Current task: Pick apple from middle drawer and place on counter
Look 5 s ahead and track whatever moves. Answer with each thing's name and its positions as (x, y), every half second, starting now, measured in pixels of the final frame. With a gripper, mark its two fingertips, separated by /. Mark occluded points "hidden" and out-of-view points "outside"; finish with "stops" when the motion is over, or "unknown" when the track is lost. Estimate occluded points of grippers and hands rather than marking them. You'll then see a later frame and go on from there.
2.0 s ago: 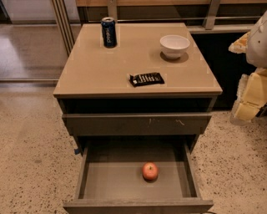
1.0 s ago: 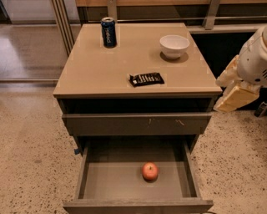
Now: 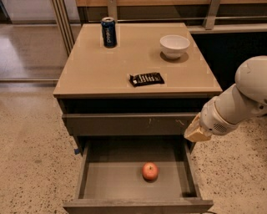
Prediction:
robot gripper with yellow fingers: (185, 137)/(189, 129) (178, 148)/(181, 141) (172, 158)/(174, 153) (164, 167)/(166, 162) (164, 169)/(165, 163) (161, 172)/(163, 167) (159, 176)/(161, 170) (156, 182)/(160, 164) (151, 180)/(156, 162) (148, 185)/(153, 158) (148, 189)/(152, 153)

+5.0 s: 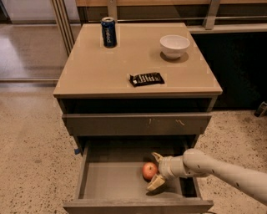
red apple: (150, 171) (150, 171) (150, 171) (150, 171) (149, 165) (148, 157) (146, 149) (145, 136) (142, 121) (133, 108) (116, 82)
robot gripper with yellow fingers: (148, 189)/(152, 153) (145, 184)/(149, 159) (144, 181)/(148, 161) (144, 181)/(147, 161) (144, 176)/(145, 155) (142, 170)/(144, 146) (141, 163)/(142, 138) (139, 150)/(140, 124) (135, 136)/(136, 109) (125, 123)/(127, 94) (108, 99)/(111, 66)

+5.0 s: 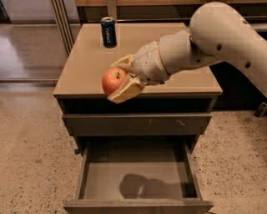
red apple: (116, 82) (110, 77) (109, 71) (111, 66) (113, 61) (111, 61) (108, 61) (108, 63) (107, 65) (106, 66) (105, 68)
robot gripper with yellow fingers: (108, 99)/(111, 66) (103, 94)/(105, 61) (102, 88)/(105, 56) (103, 81)/(107, 53) (106, 74)/(110, 50) (104, 72)/(109, 51) (101, 71)/(107, 51) (100, 72)/(106, 54) (100, 74)/(106, 56) (99, 75)/(105, 58) (97, 77)/(104, 59)

